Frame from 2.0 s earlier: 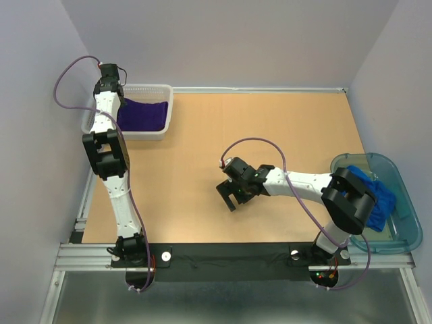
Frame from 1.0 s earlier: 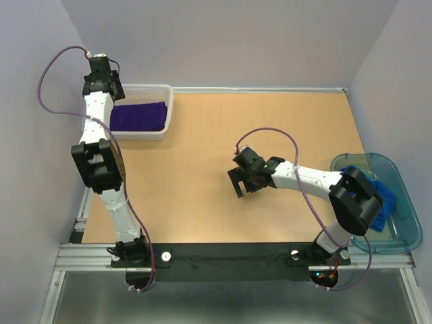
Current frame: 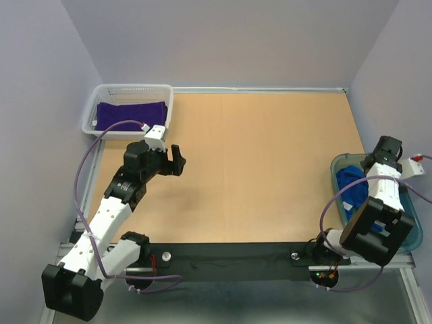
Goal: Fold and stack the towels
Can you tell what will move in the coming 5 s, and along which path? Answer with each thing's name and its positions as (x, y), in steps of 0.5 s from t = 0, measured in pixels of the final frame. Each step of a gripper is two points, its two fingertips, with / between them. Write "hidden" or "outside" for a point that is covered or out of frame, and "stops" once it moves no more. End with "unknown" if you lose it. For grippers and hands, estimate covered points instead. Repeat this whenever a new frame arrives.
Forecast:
blue towel: (365, 197) (365, 197) (361, 169) (295, 93) (237, 187) (233, 194) stops
robot's left gripper: (166, 156)/(185, 160) (158, 152)/(179, 154) (156, 152)/(178, 153) (157, 152)/(179, 153) (161, 152)/(182, 153) (183, 168)/(200, 166) (177, 179)/(193, 174) (176, 180)/(192, 175) stops
robot's right gripper: (370, 172)/(379, 194) (361, 190)/(364, 198) (375, 154)/(375, 154) (295, 79)/(295, 79) (246, 194)/(259, 191) (235, 175)/(246, 170) (205, 173)/(213, 168) (208, 170)/(215, 167) (211, 166)/(215, 165) (209, 161)/(214, 160) (212, 162)/(213, 161)

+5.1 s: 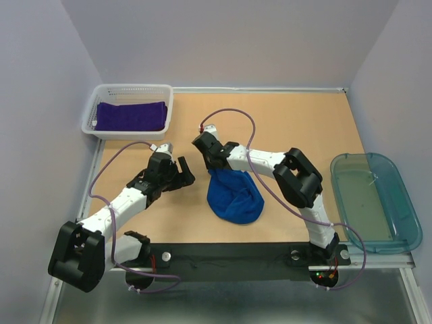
blue towel: (233, 194) (238, 192) (244, 187) (245, 187) (245, 187) (245, 187) (242, 183) (233, 169) (232, 123) (231, 100) (238, 136)
robot's left gripper: (178, 182)/(194, 178) (180, 183)/(196, 179) (194, 176)/(211, 173) (215, 155)/(226, 155) (220, 156)/(229, 157) (226, 157)/(232, 158) (228, 156)/(228, 156) (207, 140)/(207, 140) (197, 71)/(197, 71) (171, 61)/(171, 61) (173, 65)/(173, 65)
robot's right gripper: (213, 162)/(213, 162) (233, 150)/(233, 150) (287, 156)/(287, 156) (291, 155)/(291, 155) (289, 155)/(289, 155) (288, 158)/(288, 158) (287, 158)/(287, 158) (279, 141)/(279, 141) (286, 69)/(286, 69) (315, 52)/(315, 52) (314, 51)/(314, 51)

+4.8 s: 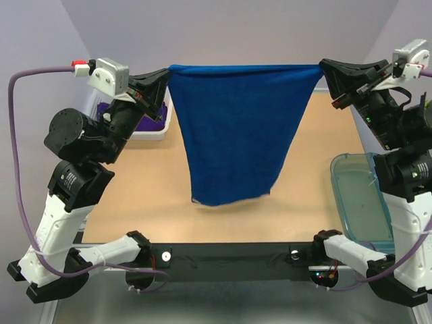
blue towel: (240, 128) (234, 153) (228, 144) (228, 152) (228, 159) (227, 165) (227, 166) (227, 168) (228, 169) (228, 172) (230, 174)
robot's left gripper: (167, 68)/(167, 68) (187, 73)/(187, 73) (193, 87)/(193, 87) (192, 104)/(192, 104) (190, 132)/(190, 132) (189, 151)/(189, 151) (188, 158)/(188, 158) (188, 176)/(188, 176) (190, 179)/(190, 179) (190, 175)/(190, 175) (186, 189)/(197, 187)
robot's right gripper: (324, 56)/(324, 56) (285, 65)/(285, 65) (270, 90)/(270, 90) (270, 106)/(270, 106) (270, 137)/(270, 137) (270, 157)/(270, 157) (267, 165)/(267, 165) (266, 183)/(266, 183) (267, 183)/(267, 183) (269, 177)/(269, 177) (269, 189)/(275, 191)

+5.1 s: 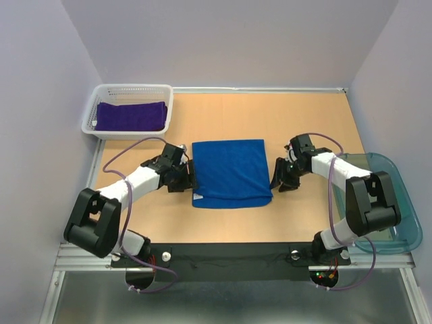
blue towel: (231, 174) (231, 174) (231, 174) (232, 171) (233, 164) (235, 157) (236, 153) stops
robot's left gripper: (185, 190)/(199, 187) (182, 182)/(197, 178) (189, 190)/(199, 186) (203, 168)/(211, 166) (213, 148)/(221, 146) (197, 155)/(213, 150) (203, 177)/(212, 173) (204, 180)/(211, 176) (207, 178)/(212, 176) (209, 177)/(209, 177) (208, 175)/(208, 175)
robot's right gripper: (268, 188)/(276, 191) (241, 185)/(251, 182) (236, 190)/(244, 187) (252, 166)/(260, 165) (255, 145)/(262, 145) (263, 147)/(276, 149) (271, 169)/(283, 173) (272, 166)/(284, 170) (274, 165)/(284, 171) (274, 166)/(279, 170) (276, 168)/(276, 168)

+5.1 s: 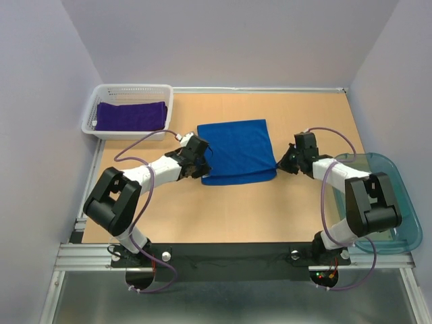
blue towel: (236, 153) (236, 153) (237, 154) (239, 156) (240, 158) (240, 159) (240, 164) (239, 174) (240, 180) stops
robot's left gripper: (208, 171)/(208, 171) (205, 162)/(205, 162) (203, 183)/(203, 183) (205, 183)/(205, 183) (202, 184)/(209, 181) (212, 170)/(216, 169) (214, 186)/(214, 186) (202, 210)/(203, 210) (211, 147)/(214, 146) (208, 147)/(209, 147) (199, 145)/(205, 144)
robot's right gripper: (277, 165)/(277, 165) (278, 158)/(278, 158) (276, 179)/(276, 179) (276, 180)/(276, 180) (279, 180)/(282, 182) (269, 169)/(271, 170) (270, 184)/(272, 185) (274, 204)/(277, 206) (260, 145)/(263, 147) (259, 147)/(261, 149) (271, 138)/(277, 141)

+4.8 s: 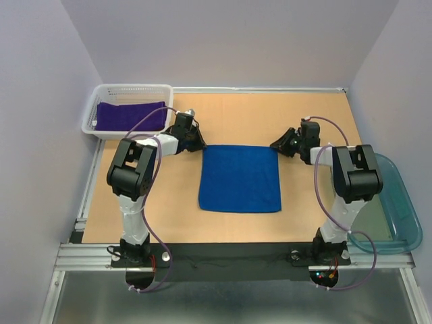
blue towel: (240, 180) (240, 180) (240, 180) (240, 180) (240, 180) (240, 179) (242, 178) (242, 171) (242, 168) (242, 177) (243, 181)
robot's left gripper: (205, 147)/(206, 147) (186, 136)/(204, 136) (186, 132)/(203, 139) (193, 133)/(208, 142) (199, 141)/(209, 147) (205, 144)/(210, 148) (208, 148)/(208, 148) (207, 134)/(207, 134) (204, 135)/(204, 135) (207, 162)/(207, 162) (205, 175)/(205, 175)
robot's right gripper: (269, 145)/(271, 147) (273, 132)/(282, 132) (269, 146)/(274, 144) (266, 148)/(269, 146) (265, 150)/(265, 150) (266, 150)/(266, 150) (267, 149)/(267, 149) (268, 135)/(268, 135) (268, 135)/(268, 135) (274, 155)/(274, 155) (275, 170)/(275, 170)

